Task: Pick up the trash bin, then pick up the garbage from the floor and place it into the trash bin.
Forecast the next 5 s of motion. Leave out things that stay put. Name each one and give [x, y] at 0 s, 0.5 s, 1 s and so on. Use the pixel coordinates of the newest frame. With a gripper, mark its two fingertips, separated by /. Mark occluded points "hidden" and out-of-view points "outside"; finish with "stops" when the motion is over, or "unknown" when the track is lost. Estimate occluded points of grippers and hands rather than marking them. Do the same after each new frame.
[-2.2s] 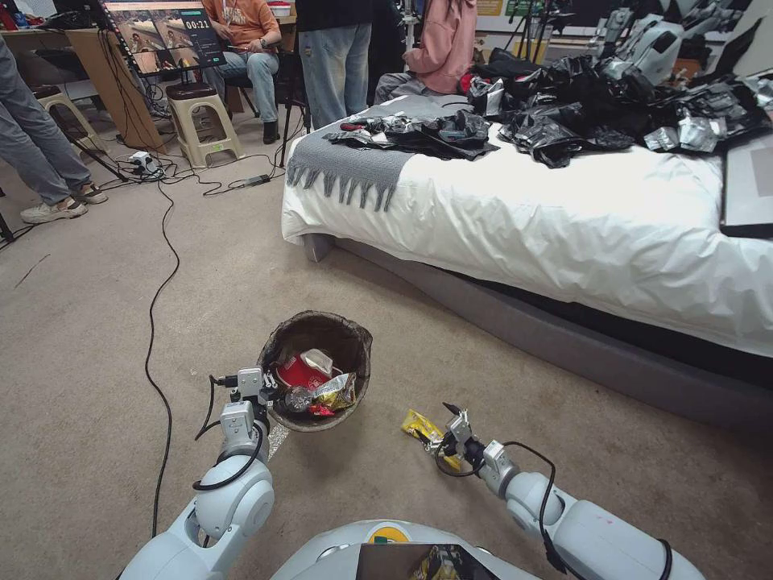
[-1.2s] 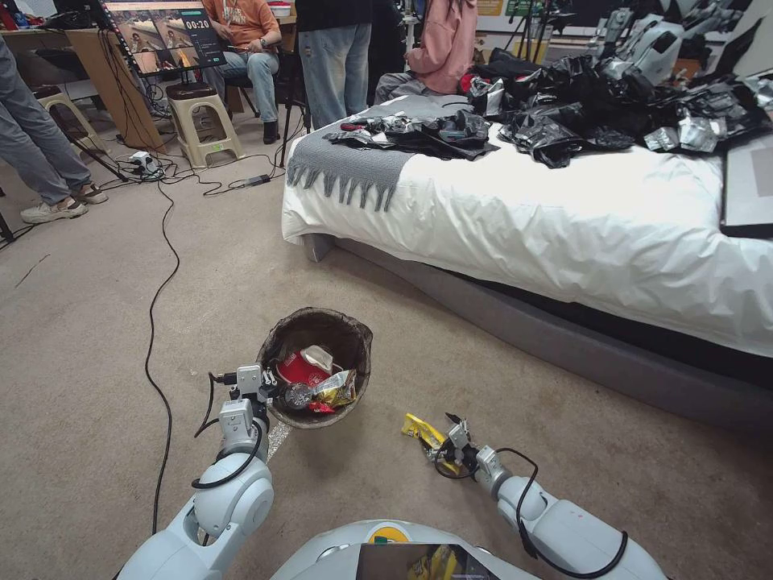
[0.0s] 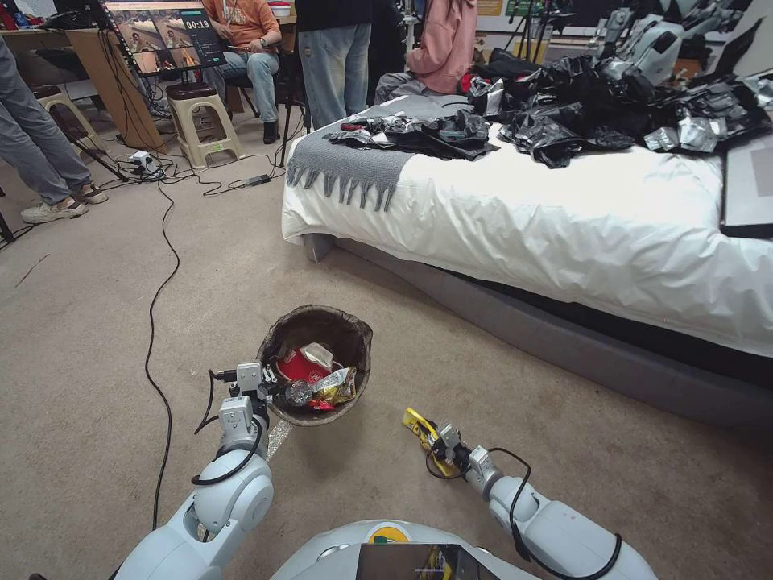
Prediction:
trash bin with dark liner: [315, 365] [319, 369] [323, 373] [327, 376] [329, 377] [330, 375] [330, 373] [329, 372] [327, 371] [323, 368] [320, 366]
yellow snack bag: [428, 440] [439, 374] [432, 325] [397, 300] [359, 324] [336, 354] [329, 354] [322, 353] [315, 356] stops
robot's left gripper: [265, 353]/[266, 353] [268, 352]/[268, 352] [272, 357]/[272, 357] [275, 361]/[275, 361] [281, 361]/[282, 361] [283, 358]/[283, 358] [282, 356]/[282, 356] [281, 357]/[281, 357] [281, 357]/[281, 357] [279, 356]/[279, 356] [275, 354]/[275, 354]
robot's right gripper: [421, 422]/[417, 425] [429, 385]/[429, 385] [443, 331]/[443, 331] [443, 248]/[443, 248] [368, 278]/[368, 278] [326, 327]/[326, 327] [325, 325]/[309, 339] [344, 298]/[306, 326] [372, 265]/[328, 288] [443, 253]/[398, 263] [507, 275]/[460, 276]

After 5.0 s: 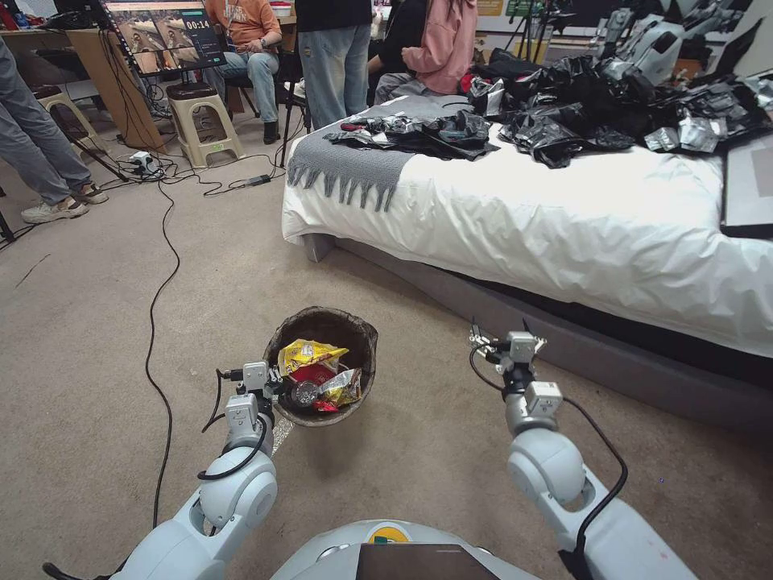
trash bin with dark liner: [320, 366] [321, 366] [321, 364] [321, 363] [321, 362] [322, 362] [330, 360] [358, 366] [371, 374] [378, 392] [383, 404]
yellow snack bag: [309, 355] [310, 355] [310, 354] [310, 353] [310, 353] [311, 352] [318, 349] [345, 351] [359, 355] [366, 366] [372, 375]
robot's left gripper: [275, 354]/[275, 354] [272, 354]/[273, 354] [274, 353]/[274, 353] [274, 352]/[274, 352] [273, 351]/[273, 351] [273, 351]/[273, 351] [279, 343]/[279, 343] [310, 345]/[310, 345] [324, 356]/[324, 356] [333, 373]/[333, 373] [342, 385]/[342, 385]
robot's right gripper: [507, 275]/[460, 276] [526, 329]/[478, 325] [521, 325]/[473, 322] [519, 324]/[470, 320] [515, 324]/[467, 320] [513, 324]/[465, 320] [513, 326]/[466, 321] [509, 325]/[462, 319] [504, 323]/[458, 317] [499, 324]/[453, 317] [504, 319]/[458, 313]

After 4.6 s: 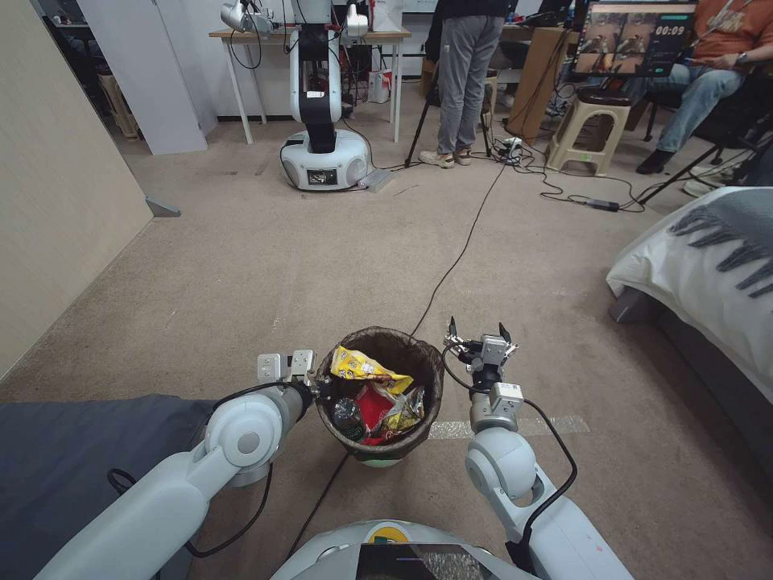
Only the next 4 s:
trash bin with dark liner: [379, 396] [384, 406] [385, 413] [385, 420] stops
yellow snack bag: [367, 369] [373, 376] [373, 382] [380, 387] stops
robot's left gripper: [335, 376]/[335, 376] [342, 387]/[343, 387] [341, 392]/[341, 392] [338, 393]/[346, 392] [326, 392]/[355, 389] [319, 386]/[358, 382] [273, 323]/[319, 321] [218, 319]/[271, 317] [216, 326]/[269, 323]
robot's right gripper: [498, 323]/[453, 316] [505, 319]/[459, 313] [502, 319]/[456, 312] [502, 320]/[456, 313] [500, 321]/[454, 314] [499, 323]/[453, 316] [516, 323]/[469, 314] [559, 318]/[507, 306] [562, 317]/[509, 305]

